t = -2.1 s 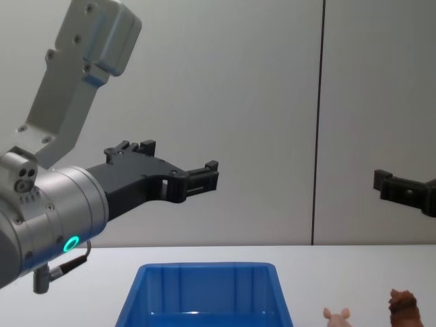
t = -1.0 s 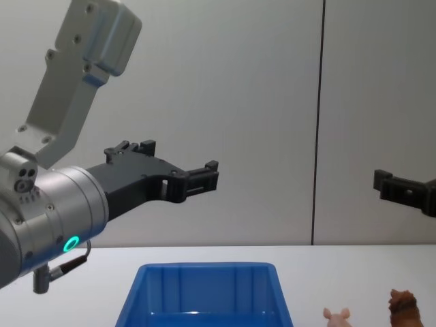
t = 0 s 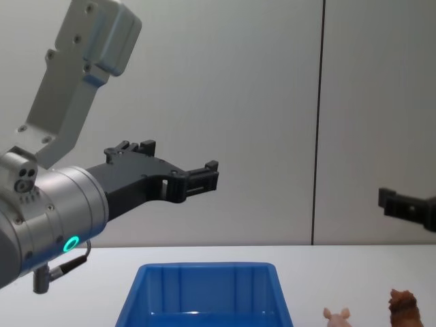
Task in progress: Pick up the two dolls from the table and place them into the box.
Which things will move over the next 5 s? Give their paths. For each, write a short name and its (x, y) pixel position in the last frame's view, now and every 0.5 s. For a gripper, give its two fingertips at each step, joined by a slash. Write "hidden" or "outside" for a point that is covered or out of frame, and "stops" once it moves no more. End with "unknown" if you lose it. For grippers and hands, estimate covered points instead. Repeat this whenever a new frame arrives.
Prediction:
brown toy lion: (407, 320) (407, 320) (407, 320) (407, 320) (407, 320) (405, 308) (398, 276) (374, 242) (317, 218) (252, 244) (188, 313)
right gripper: (384, 194)/(435, 180) (385, 234)/(435, 218) (386, 265)/(435, 249) outside outside outside outside (367, 271)/(393, 265) (313, 247)/(337, 241) (255, 251)/(285, 240) (205, 264)/(253, 244)

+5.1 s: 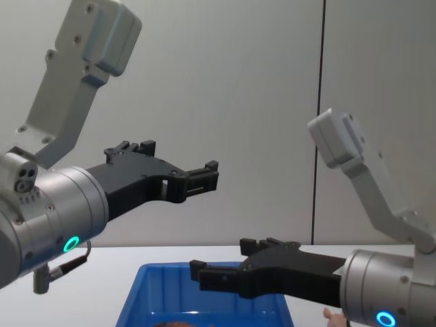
pink toy pig: (339, 325) (339, 325) (339, 325) hidden hidden (339, 325) (339, 325) (334, 324) (330, 304) (299, 262) (260, 290)
right gripper: (196, 267)/(246, 245) (221, 266)/(273, 245) (262, 272)/(319, 253) (284, 287)/(345, 269) (307, 301)/(371, 286) (311, 326)/(377, 313) (315, 326)/(377, 326) (322, 326)/(359, 326) (318, 310)/(347, 303) (285, 268)/(314, 258) (244, 258)/(282, 247)

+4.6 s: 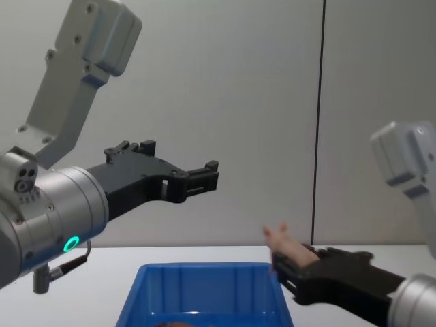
pink toy pig: (291, 253) (252, 299) (235, 318) (233, 319) stops
left gripper: (149, 146)/(213, 166) (149, 146)/(213, 166) (149, 146)/(213, 166) (149, 146)/(213, 166) (149, 146)/(213, 166) (126, 163)/(190, 182) (102, 184)/(165, 201) (69, 224)/(132, 239) (40, 263)/(104, 279) (27, 296)/(91, 312) (25, 315)/(89, 325)
right gripper: (277, 259)/(307, 249) (235, 258)/(275, 246) (234, 257)/(283, 243) (260, 255)/(317, 241) (285, 253)/(347, 239) (292, 253)/(355, 239) (297, 253)/(361, 240) stops

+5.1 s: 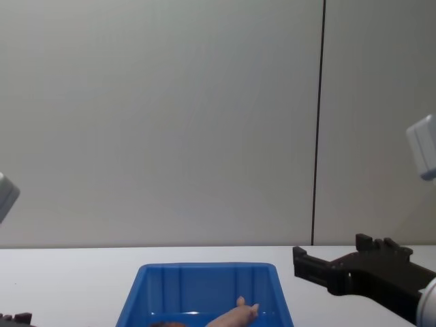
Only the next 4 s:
round blue toy: hidden hidden hidden hidden (83, 301) (119, 249) (161, 251) hidden hidden
left gripper: (25, 318)/(89, 326) (28, 324)/(91, 326) (42, 326)/(86, 326) (58, 316)/(80, 317) (78, 277)/(94, 280) (116, 223)/(131, 227) (157, 216)/(185, 224) (172, 217)/(218, 230) (176, 217)/(228, 232)

